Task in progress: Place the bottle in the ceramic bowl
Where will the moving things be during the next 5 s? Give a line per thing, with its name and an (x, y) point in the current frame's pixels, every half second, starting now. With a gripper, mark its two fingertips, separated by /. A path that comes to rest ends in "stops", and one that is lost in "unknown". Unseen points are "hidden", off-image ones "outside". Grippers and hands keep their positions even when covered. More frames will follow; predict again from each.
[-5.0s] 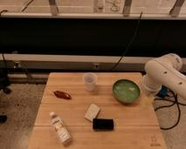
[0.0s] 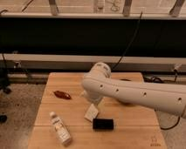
robot's right gripper: (101, 111)/(83, 97) (96, 112)/(77, 100) (90, 112)/(70, 102) (86, 113)/(65, 105) (82, 114)/(61, 108) (79, 115)/(58, 111) (77, 116)/(55, 114) (76, 118)/(54, 117) (75, 119)/(53, 120) (75, 120)/(53, 122) (74, 121)/(52, 123)

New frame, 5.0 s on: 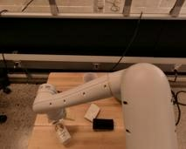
clear plastic bottle with white label: (61, 130) (62, 130) (63, 130) (63, 130) (64, 130) (65, 130) (65, 131) (66, 131) (67, 131) (68, 131) (68, 131)
robot's right gripper: (74, 121)/(52, 123) (73, 121)/(52, 124) (73, 121)/(51, 125) (73, 122)/(51, 126) (73, 122)/(52, 127) (74, 123)/(53, 127) (76, 124)/(55, 128) (78, 124)/(57, 128) (79, 125)/(58, 129) (80, 126)/(60, 129) (80, 126)/(60, 129)

